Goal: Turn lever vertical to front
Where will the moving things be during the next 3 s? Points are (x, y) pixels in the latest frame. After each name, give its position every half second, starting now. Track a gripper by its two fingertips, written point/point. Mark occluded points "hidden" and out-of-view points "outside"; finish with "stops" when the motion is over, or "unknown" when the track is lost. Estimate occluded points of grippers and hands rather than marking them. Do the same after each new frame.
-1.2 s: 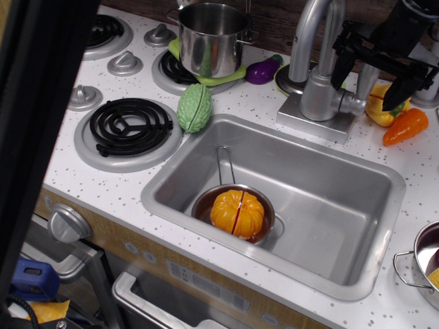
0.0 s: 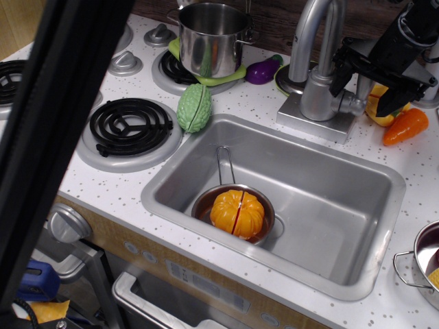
gray faucet lever: (366, 84) (366, 83) (366, 82) (366, 83) (364, 90) (359, 103) (356, 110)
black robot gripper: (333, 96)/(379, 116) (338, 77)/(384, 99) (344, 69)/(385, 87) (356, 61)/(383, 74) (356, 76)/(379, 85) (347, 100)/(372, 106) (342, 114)/(368, 119)

